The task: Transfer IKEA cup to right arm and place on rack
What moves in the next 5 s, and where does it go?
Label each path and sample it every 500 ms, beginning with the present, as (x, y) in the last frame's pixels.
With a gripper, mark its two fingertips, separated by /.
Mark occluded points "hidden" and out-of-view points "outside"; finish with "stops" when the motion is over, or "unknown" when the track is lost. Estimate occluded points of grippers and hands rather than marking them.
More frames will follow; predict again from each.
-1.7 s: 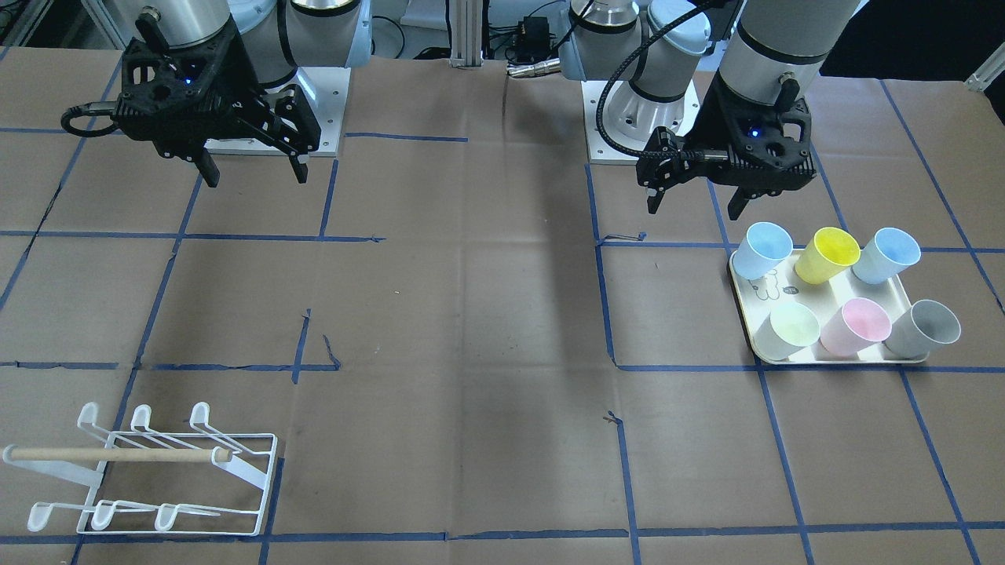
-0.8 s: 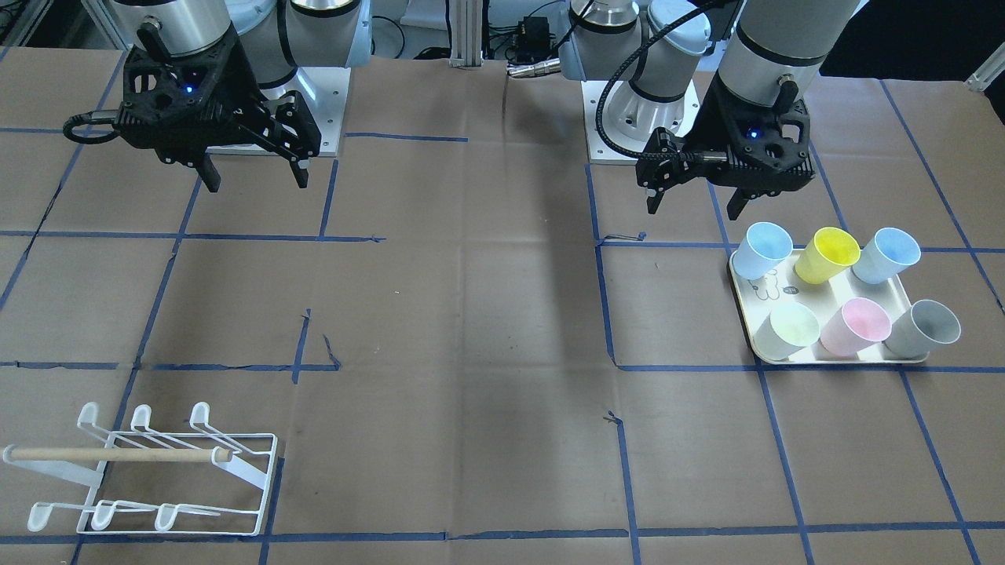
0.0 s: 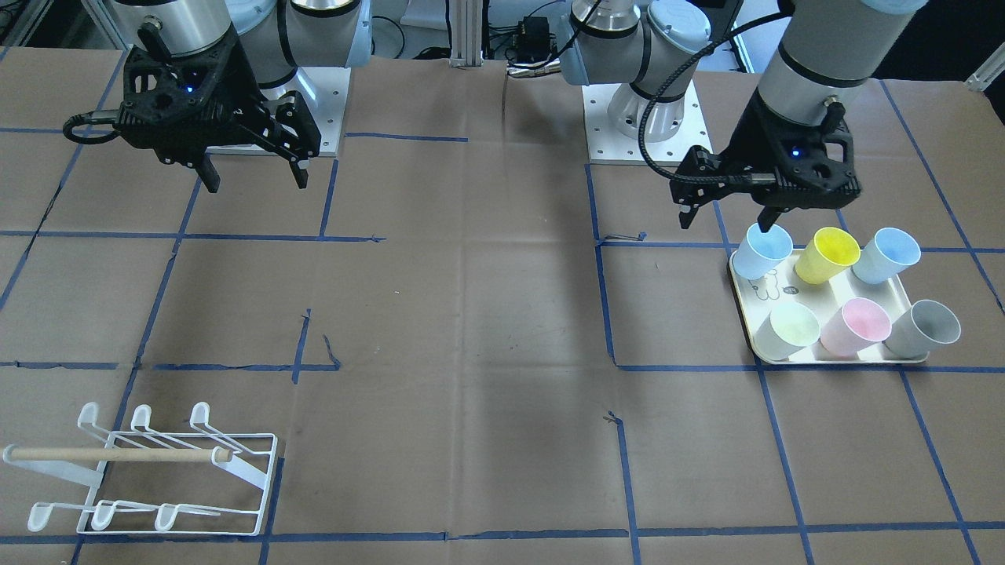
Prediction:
white cup: (787, 330) (787, 330) (787, 330) (787, 330) (787, 330) (787, 330) (787, 330) (790, 333) (795, 339) (800, 345) (795, 350)
robot's left gripper: (756, 227)/(685, 224) (868, 237)/(800, 235) (868, 260)/(806, 258) (835, 300)/(778, 300) (808, 313)/(755, 316) (795, 314)/(744, 316) (793, 316)/(754, 319) (793, 319)/(790, 320) (845, 300)/(844, 300) (855, 293)/(854, 293) (784, 318)/(783, 318)
robot's right gripper: (302, 184)/(222, 188) (301, 185)/(220, 190) (296, 193)/(216, 196) (296, 198)/(216, 200) (299, 220)/(219, 222) (325, 239)/(248, 241) (347, 247)/(273, 252) (388, 251)/(318, 262) (420, 262)/(363, 280) (432, 246)/(393, 270) (429, 209)/(408, 248)

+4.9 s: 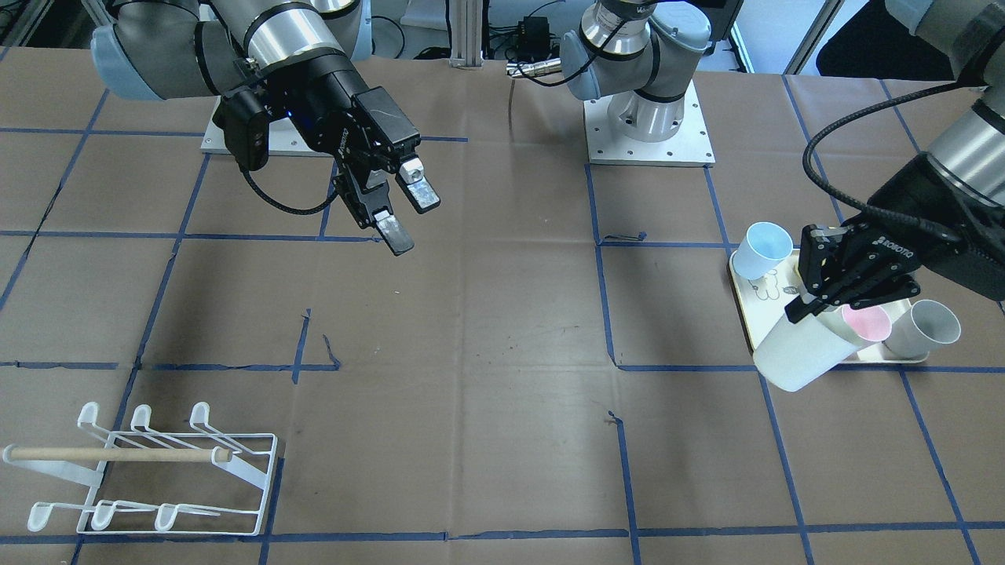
white cup: (804, 350) (744, 350) (677, 345) (597, 327) (537, 313) (519, 306) (507, 301) stops
robot's left gripper: (795, 317)/(794, 316) (726, 300)/(724, 298) (663, 316)/(661, 314) (566, 289)/(565, 288) (526, 273)/(525, 271) (512, 268)/(511, 267) stops
robot's right gripper: (430, 214)/(406, 252) (415, 198)/(409, 238) (407, 205)/(410, 238) (399, 232)/(405, 255) (405, 260)/(413, 266) (441, 288)/(442, 288) (466, 295)/(464, 292) (478, 304)/(474, 299) (491, 316)/(486, 309) (495, 319)/(491, 313) (499, 320)/(494, 315)

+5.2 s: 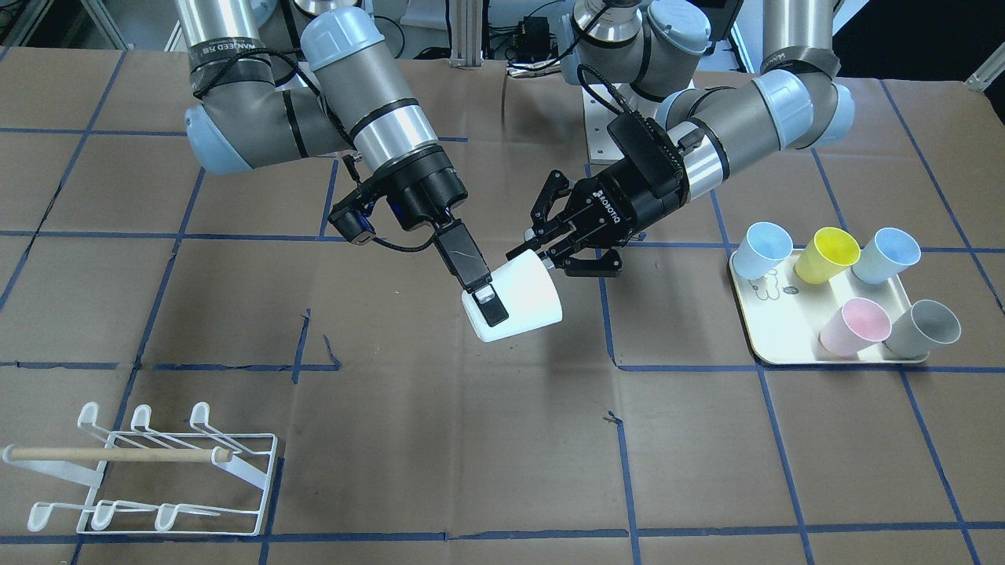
white cup: (512, 298) (507, 301) (500, 306) (407, 353) (285, 404) (179, 456) (127, 512) (108, 535) (118, 529) (129, 523) (145, 522)
robot's left gripper: (513, 270)/(510, 264) (534, 289)/(504, 240) (613, 310)/(562, 245) (715, 356)/(649, 307) (764, 376)/(690, 359) (739, 309)/(666, 310) (748, 211)/(674, 216) (762, 189)/(688, 193) (811, 176)/(744, 175) (821, 182)/(760, 178) (820, 202)/(763, 198)
robot's right gripper: (500, 319)/(495, 314) (498, 321)/(493, 316) (489, 328)/(485, 323) (409, 371)/(402, 370) (304, 412)/(270, 416) (178, 473)/(124, 473) (119, 551)/(49, 554) (130, 555)/(63, 557) (129, 546)/(65, 547) (143, 538)/(80, 539) (157, 534)/(97, 535)

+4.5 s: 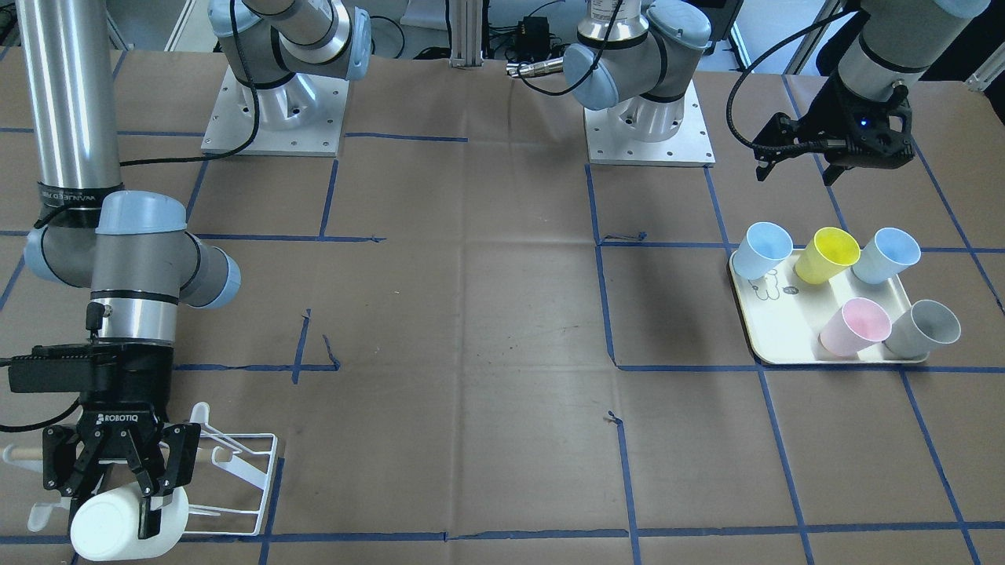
white cup: (129, 523) (145, 522) (162, 522) (176, 522) stops
light blue cup: (762, 251) (762, 251) (762, 251) (762, 251) (762, 251) (762, 253) (762, 255) (803, 255) (855, 253) (852, 323) (831, 400)
robot's left gripper: (821, 182)/(761, 178) (820, 203)/(763, 198) (789, 226)/(736, 223) (776, 238)/(726, 235) (770, 239)/(721, 238) (765, 239)/(724, 240) (746, 245)/(741, 245) (774, 248)/(773, 248) (833, 236)/(831, 236) (846, 284)/(844, 284) (819, 368)/(817, 367)
robot's right gripper: (143, 538)/(80, 539) (157, 534)/(97, 535) (170, 526)/(88, 527) (148, 520)/(59, 521) (185, 440)/(81, 453) (332, 310)/(246, 340) (361, 277)/(317, 310) (346, 265)/(336, 299) (336, 238)/(334, 282) stops

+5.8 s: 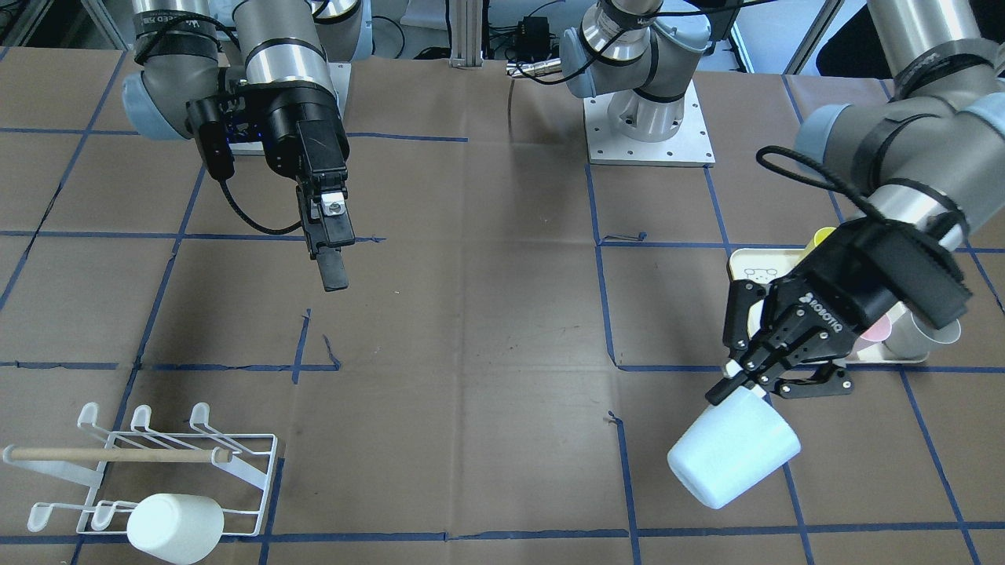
light blue cup: (733, 449) (649, 408) (565, 367) (518, 343) (514, 337) stops
robot's left gripper: (702, 408)/(700, 406) (605, 398)/(603, 396) (522, 331)/(520, 329) (510, 302)/(509, 300) stops
robot's right gripper: (341, 247)/(338, 288) (341, 248)/(338, 288) (345, 255)/(341, 293) (355, 263)/(350, 296) (396, 269)/(389, 290) (427, 265)/(425, 280) (447, 281)/(441, 291) (466, 308)/(457, 313) (481, 329)/(470, 330) (491, 354)/(478, 351) (504, 353)/(489, 351)

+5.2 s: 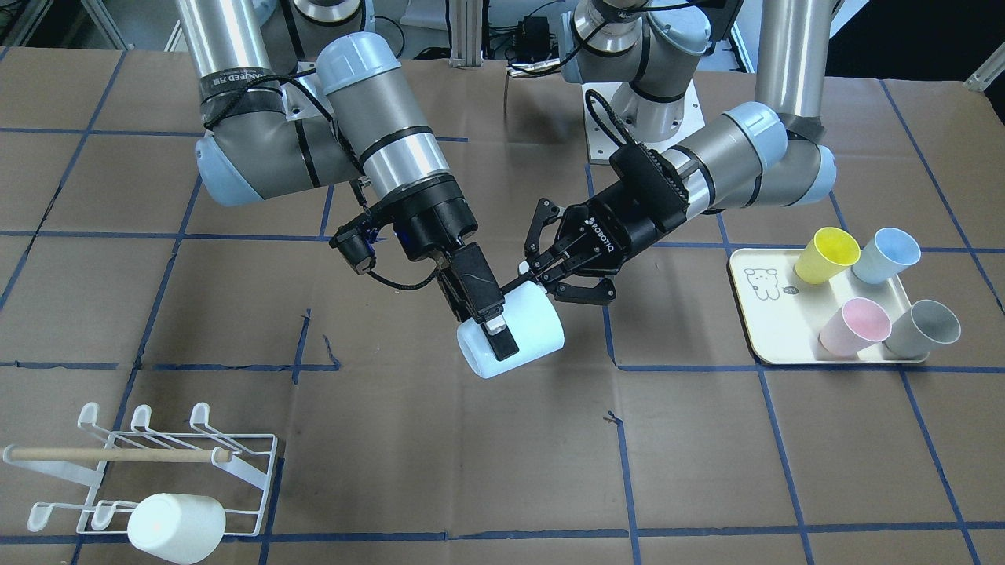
light blue cup: (510, 331) (510, 331) (510, 331) (509, 331) (508, 331) (474, 342) (315, 394) (156, 446) (46, 500) (6, 530) (6, 540)
robot's left gripper: (505, 299)/(504, 297) (505, 299)/(504, 296) (507, 301)/(503, 296) (521, 318)/(500, 290) (558, 334)/(507, 266) (630, 350)/(572, 287) (726, 400)/(654, 358) (786, 410)/(710, 400) (752, 332)/(676, 331) (747, 271)/(673, 271) (747, 255)/(673, 255)
robot's right gripper: (508, 353)/(493, 351) (508, 355)/(494, 353) (508, 357)/(496, 355) (508, 356)/(496, 354) (508, 356)/(496, 354) (487, 372)/(477, 369) (338, 435)/(324, 434) (128, 490)/(90, 489) (34, 522)/outside outside outside

